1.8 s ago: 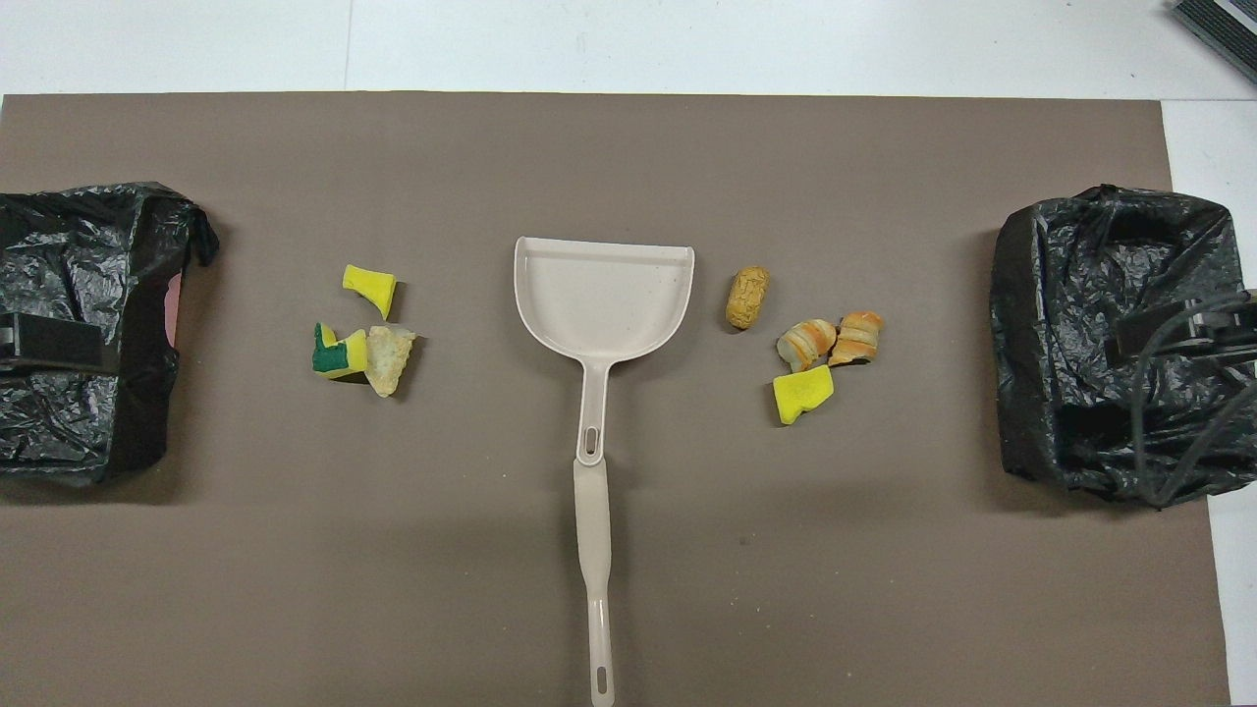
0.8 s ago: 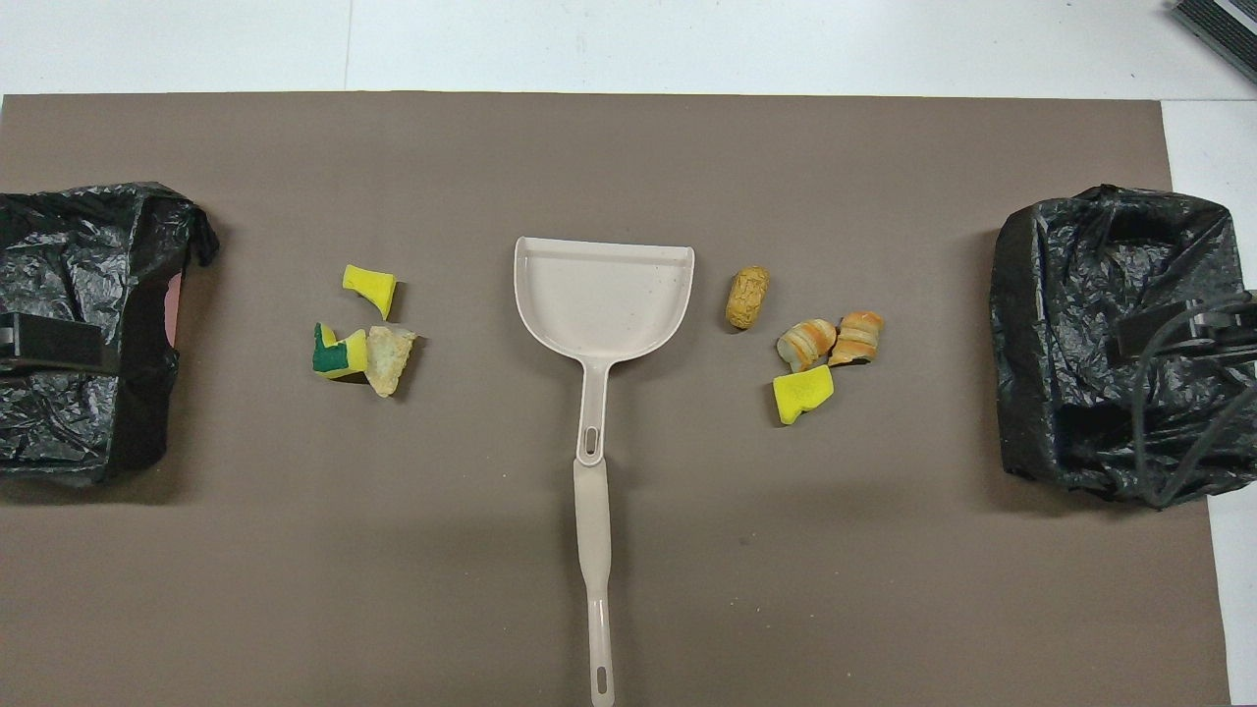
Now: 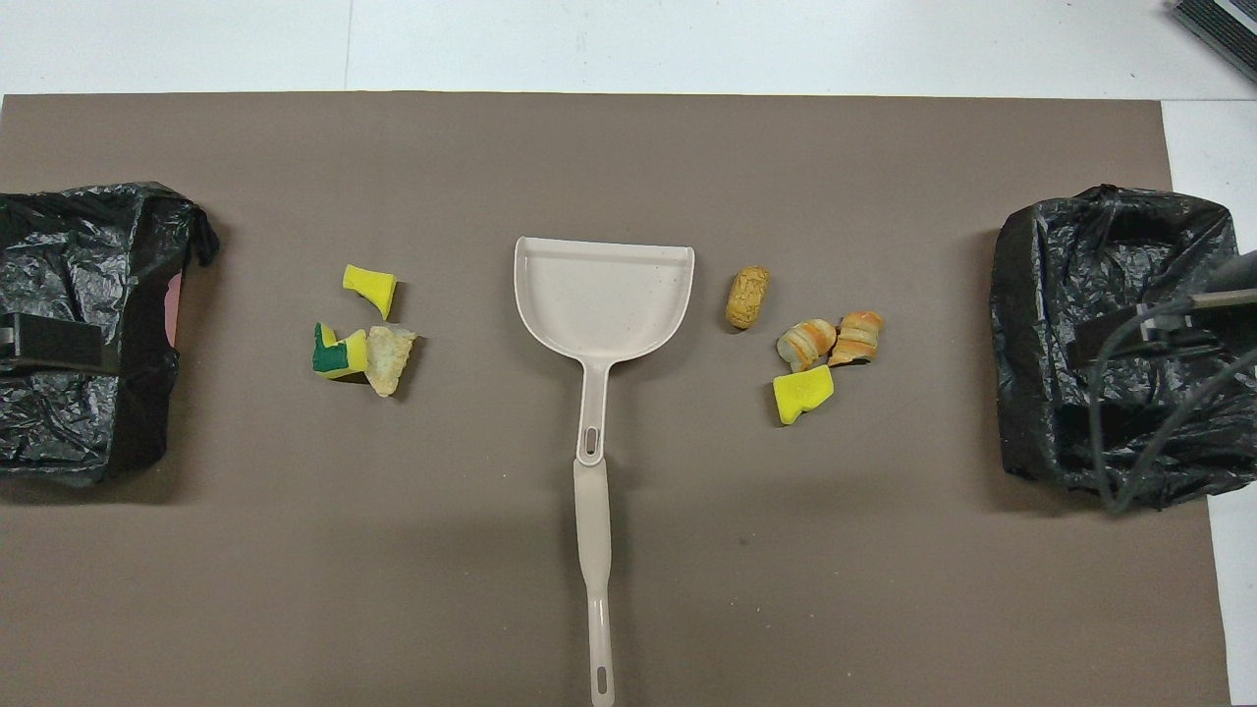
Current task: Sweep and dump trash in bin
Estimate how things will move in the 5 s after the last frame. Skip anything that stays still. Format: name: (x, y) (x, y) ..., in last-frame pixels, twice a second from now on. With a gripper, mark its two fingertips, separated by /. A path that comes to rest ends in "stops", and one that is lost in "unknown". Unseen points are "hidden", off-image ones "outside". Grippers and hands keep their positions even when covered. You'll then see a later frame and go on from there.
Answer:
beige dustpan: (601, 320) (601, 320) (601, 320) (601, 320) (601, 320) (601, 320) (601, 323) (599, 324) (625, 295) (690, 276) (727, 303)
robot's left gripper: (101, 360)/outside (103, 352)/outside (187, 273)/(79, 284) (322, 380)/(226, 379) (378, 527)/(285, 519) (407, 558)/(316, 550) (437, 570)/(348, 564) (448, 568)/(360, 565) (483, 559)/(396, 552) (609, 589)/(531, 581) (647, 620)/(570, 614)
robot's right gripper: (1176, 350)/(1073, 355) (991, 311)/(899, 322) (815, 297)/(731, 300) (696, 329)/(618, 326) (646, 351)/(571, 349) (637, 378)/(579, 378) (630, 403)/(576, 404) (619, 423)/(594, 426) (684, 386)/(661, 397) (811, 330)/(795, 349) (861, 322)/(855, 347)

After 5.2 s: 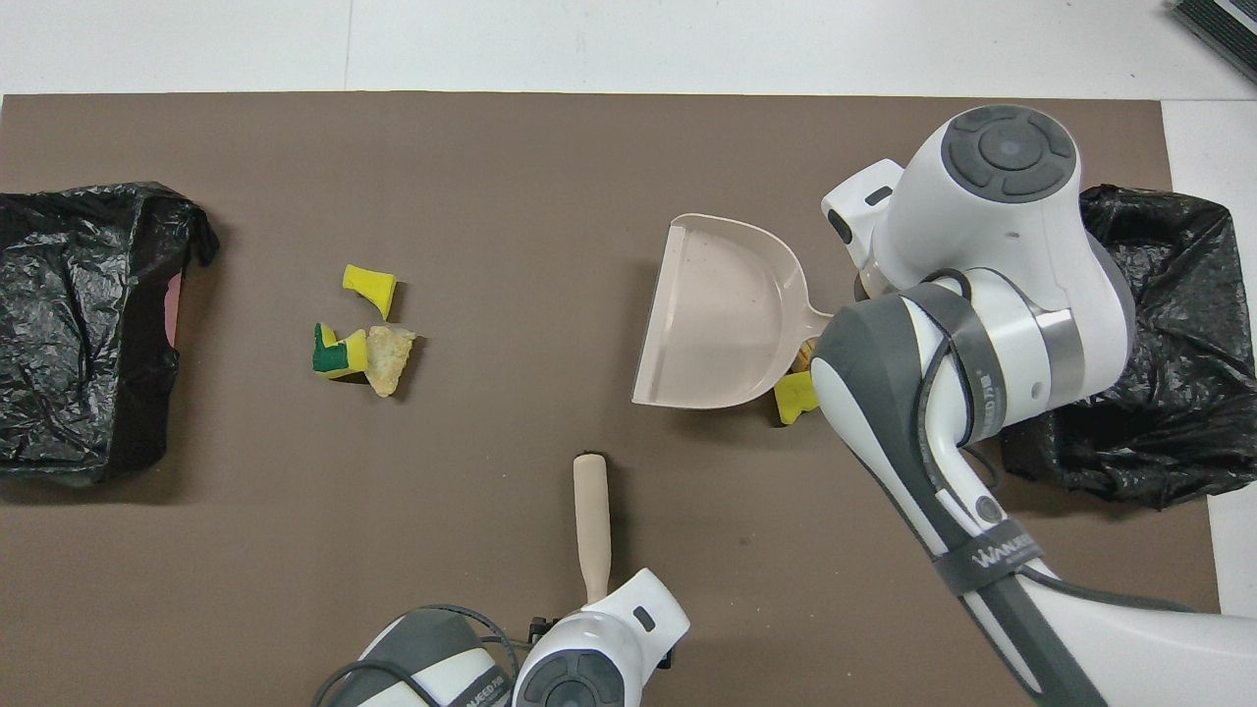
beige dustpan: (735, 316) (738, 331) (726, 342) (698, 366) (671, 385) (658, 393) (652, 392) (641, 389) (633, 384) (634, 375) (682, 349)
beige hand brush: (595, 570) (595, 570) (584, 548) (507, 481) (342, 395) (268, 352) (314, 355) (434, 387) (524, 428) (485, 442) (502, 495)
small yellow sponge piece: (371, 289) (371, 289) (371, 289) (371, 289) (371, 289) (371, 289) (395, 293) (499, 313) (629, 339) (648, 341) (703, 318)
green and yellow sponge piece: (338, 352) (338, 352) (338, 352) (338, 352) (338, 352) (338, 352) (365, 357) (470, 383) (598, 411) (639, 407) (709, 384)
pale bread chunk: (389, 357) (389, 357) (389, 357) (389, 357) (389, 357) (389, 357) (410, 361) (491, 375) (585, 390) (595, 395) (646, 377)
robot's left gripper: (644, 634)/(568, 626) (629, 638)/(577, 632) (598, 624)/(577, 623) (535, 561)/(513, 560) (346, 476)/(322, 475) (245, 410)/(221, 408) (297, 420)/(276, 418) (452, 454)/(432, 453) (562, 493)/(541, 493) (486, 489)/(462, 490) (505, 571)/(482, 573)
robot's right gripper: (866, 319)/(862, 345) (866, 317)/(865, 343) (863, 321)/(862, 348) (819, 351)/(820, 376) (781, 373)/(782, 398) (771, 378)/(771, 402) (768, 379)/(767, 403) (753, 379)/(752, 404) (744, 382)/(742, 406) (743, 378)/(741, 402) (794, 338)/(792, 364)

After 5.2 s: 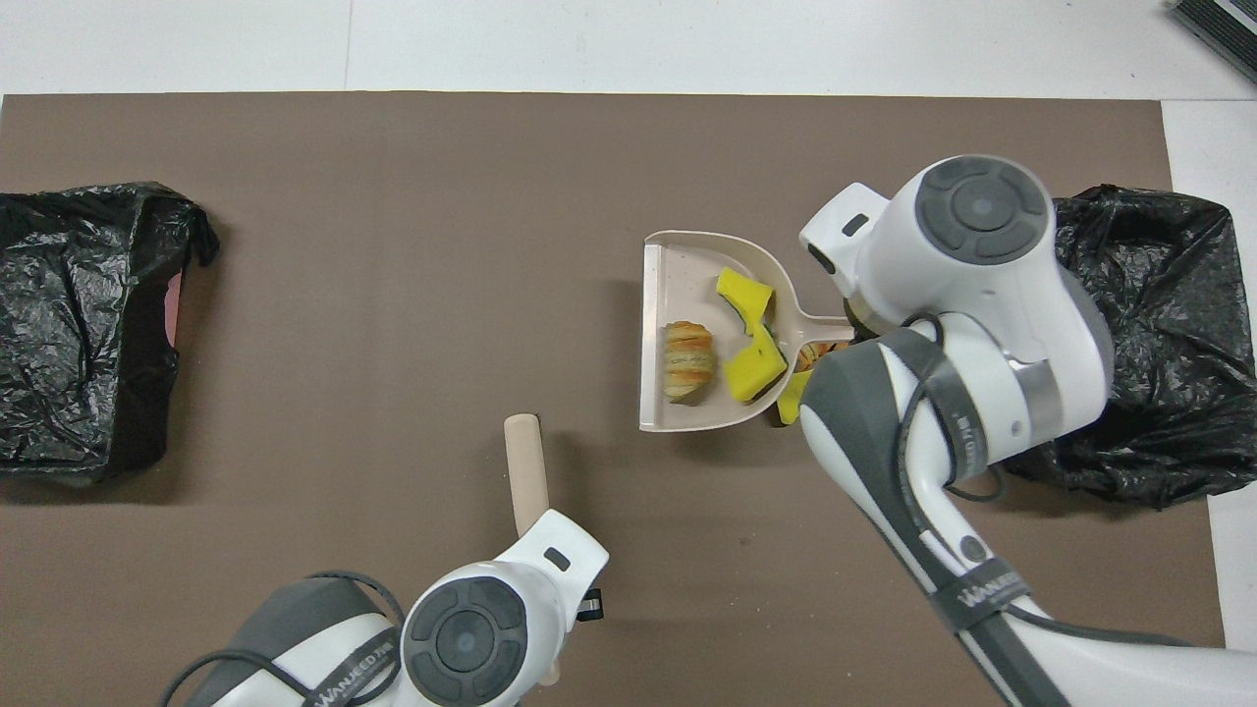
beige dustpan: (725, 330) (860, 313) (1038, 321) (1180, 305) (1223, 290) (1237, 279) (1247, 266) hidden hidden hidden (1129, 271)
beige hand brush: (532, 536) (558, 536) stops
small yellow sponge piece: (744, 297) (870, 276) (1040, 284) (1186, 267) (1222, 263) (1225, 265) (1235, 258) (1216, 266) (1165, 251) hidden hidden
green and yellow sponge piece: (754, 365) (890, 347) (1068, 353) (1197, 341) (1227, 332) (1229, 326) hidden (1231, 291) (1200, 292) hidden hidden
pale bread chunk: (687, 359) (816, 344) (990, 356) (1123, 337) (1126, 326) (1091, 322) (1082, 320) (1080, 320) (1080, 320) hidden hidden
robot's left gripper: (550, 601)/(527, 604) (577, 599)/(555, 601) (571, 595)/(550, 597) (578, 587)/(539, 591) (546, 499)/(473, 519) (428, 423)/(349, 438) (313, 398)/(225, 412) (212, 384)/(110, 394) (151, 389)/(40, 396) (141, 367)/(25, 373) (147, 363)/(33, 372)
robot's right gripper: (854, 317)/(854, 343) (994, 284)/(997, 311) (1186, 292)/(1192, 320) outside outside outside outside outside outside outside outside

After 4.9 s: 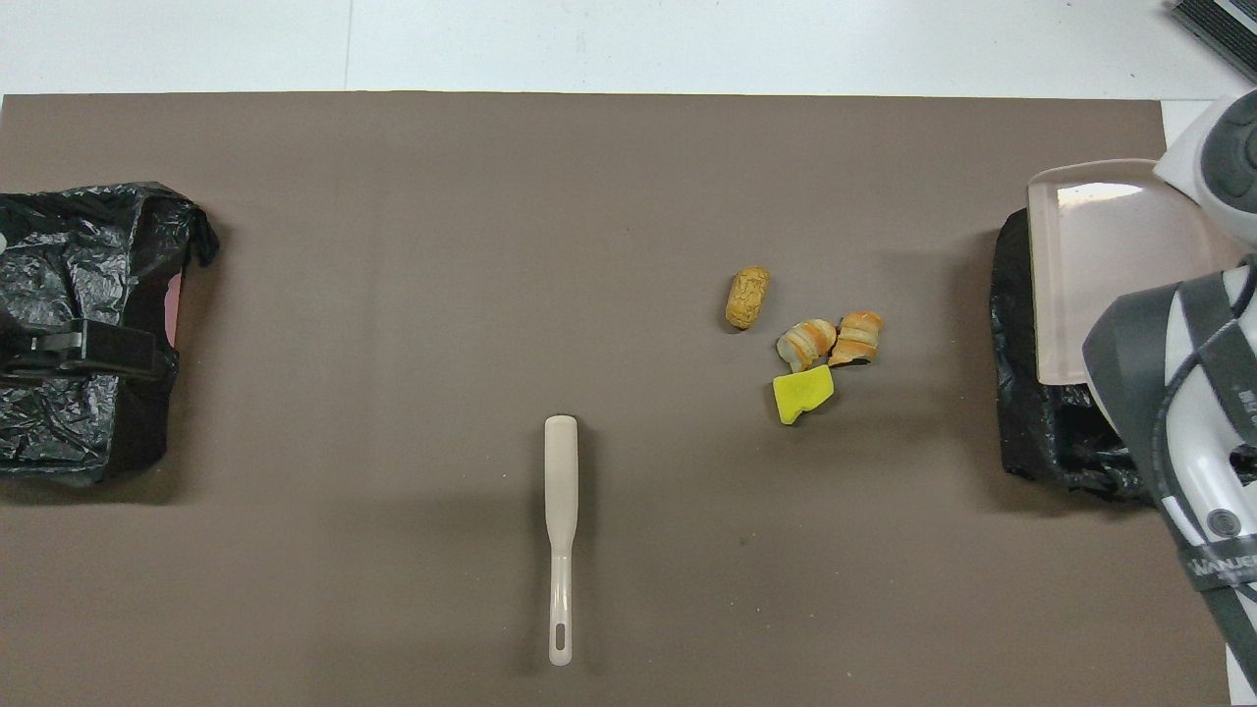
beige dustpan: (1141, 271) (1031, 273) (900, 251) (780, 246) (693, 236) (620, 215) stops
robot's left gripper: (147, 364)/(33, 372) (133, 359)/(15, 368) (137, 360)/(20, 369) (131, 368)/(13, 378) (123, 374)/(4, 384) stops
robot's right gripper: outside (1197, 266)/(1194, 297) (1038, 296)/(1025, 321) (858, 334)/(834, 348) (721, 351)/(695, 355) (645, 315)/(622, 318) (653, 304)/(596, 310) (654, 342)/(580, 352) (606, 449)/(529, 454) (596, 552)/(523, 554) (597, 590)/(543, 592)

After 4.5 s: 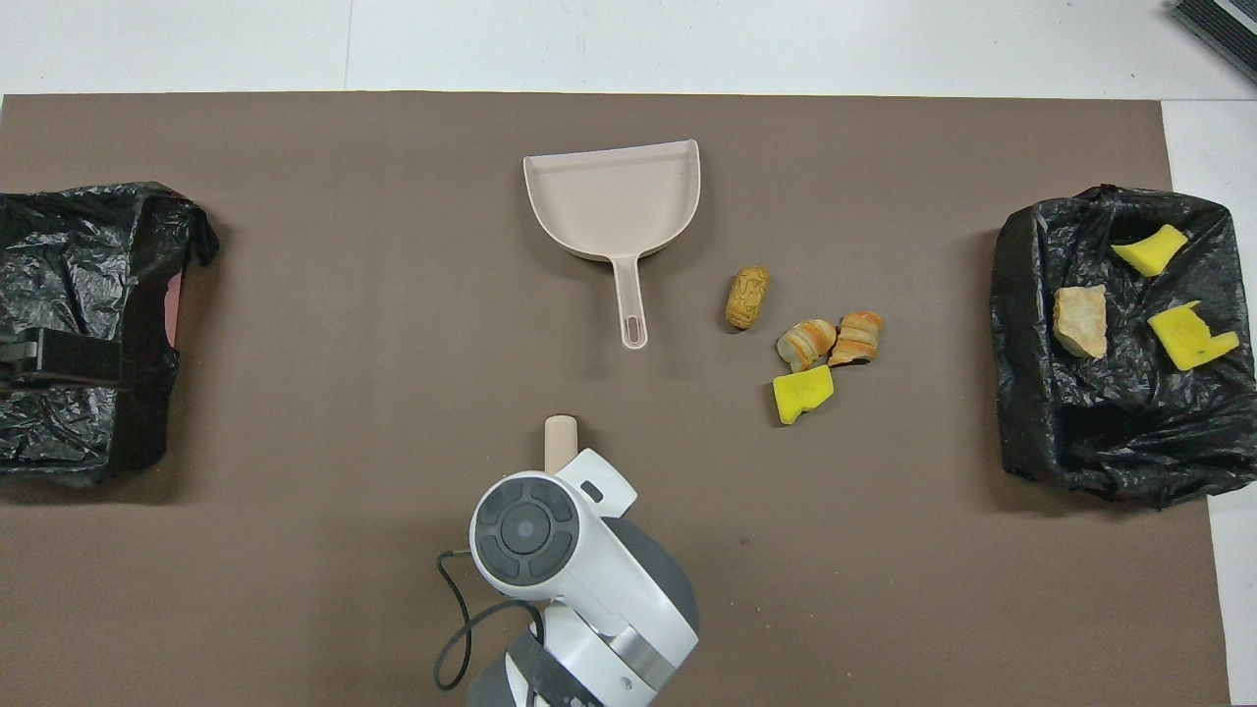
beige dustpan: (617, 218) (617, 218) (617, 218) (617, 218) (617, 218) (617, 218) (617, 218) (616, 222) (598, 253) (572, 296) (569, 315)
beige hand brush: (562, 528) (566, 531) (585, 533) (662, 523) (758, 467) (812, 441) (895, 406) (927, 392) (900, 395) (868, 397) (859, 393)
striped croissant piece: (805, 344) (805, 344) (805, 344) (805, 344) (805, 344) (805, 344) (805, 344) (805, 344) (800, 344) (792, 346) (772, 346)
orange croissant piece: (856, 338) (856, 338) (856, 338) (856, 338) (856, 338) (856, 338) (856, 338) (856, 338) (847, 338) (833, 338) (815, 338)
robot's left gripper: (118, 373)/outside (121, 374)/(2, 384) (245, 291)/(137, 289) (433, 268)/(343, 261) (591, 262)/(514, 258) (660, 296)/(587, 289) (665, 303)/(600, 297) (627, 318)/(601, 316) (552, 317)/(528, 306) (468, 358)/(455, 337) (443, 384)/(438, 359)
robot's right gripper: (596, 552)/(523, 555) (597, 590)/(543, 592) (586, 602)/(565, 602) (667, 607)/(643, 604) (813, 512)/(788, 510) (945, 453)/(920, 452) (968, 447)/(945, 447) (947, 453)/(926, 455) (936, 454)/(915, 456) (883, 456)/(863, 458) (839, 461)/(819, 462)

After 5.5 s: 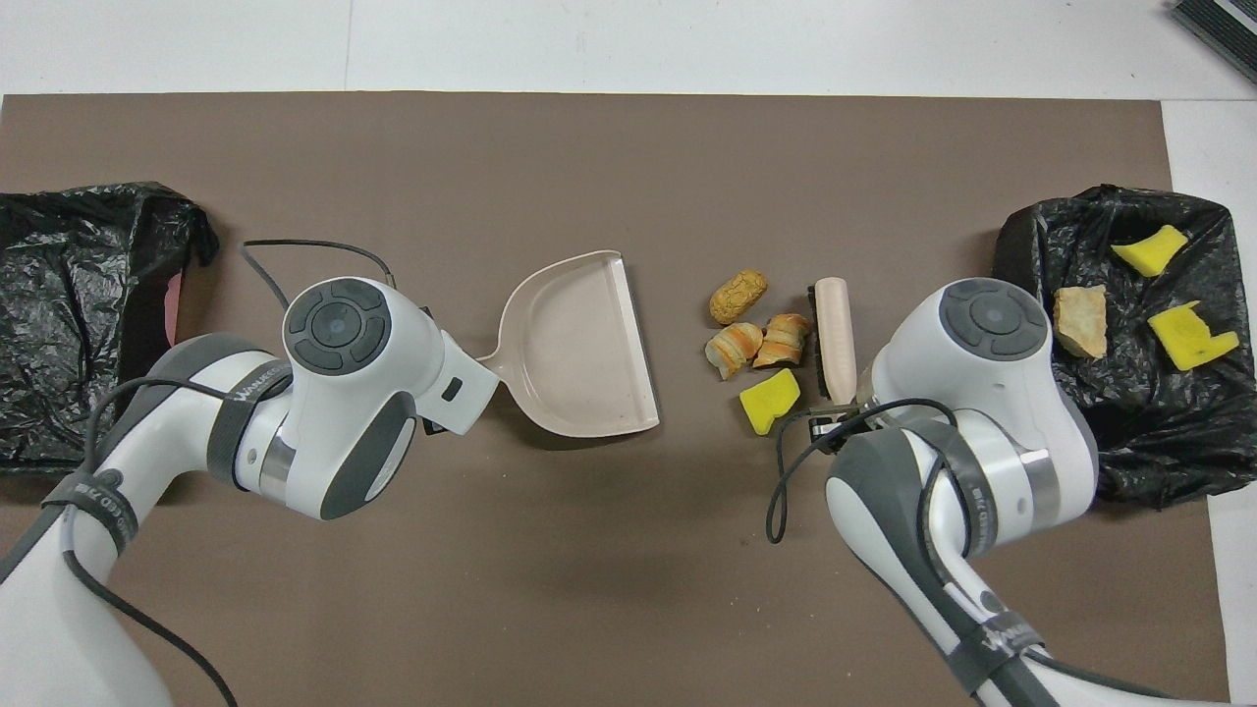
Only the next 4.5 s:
beige dustpan: (564, 352) (551, 360) (550, 363) (558, 361) (558, 359) (558, 356) (560, 358) (557, 371) stops
beige hand brush: (841, 385) (860, 382) (846, 383) (731, 379) (682, 380) (654, 389) (702, 408) (776, 430) (714, 435) (645, 426)
small corn cob piece: (736, 297) (736, 297) (736, 297) (680, 289) (644, 281) (604, 277) (591, 283) (599, 299) (599, 311) (590, 303)
striped croissant piece: (733, 348) (733, 348) (730, 349) (655, 367) (611, 377) (570, 390) (554, 402) (547, 411) stops
orange croissant piece: (782, 340) (782, 340) (777, 341) (692, 340) (643, 342) (596, 346) (577, 351) (576, 363) (572, 374) (553, 360)
notched yellow sponge piece: (770, 399) (770, 399) (769, 399) (731, 405) hidden hidden hidden (714, 415) (656, 406) (601, 382)
robot's right gripper: (874, 441)/(853, 442) (884, 442)/(863, 442) (828, 440)/(808, 442) (727, 441)/(707, 442) (646, 452)/(626, 454) (683, 462)/(662, 467) (772, 476)/(750, 477) (806, 505)/(785, 503) (732, 501)/(712, 501) (628, 480)/(609, 479)

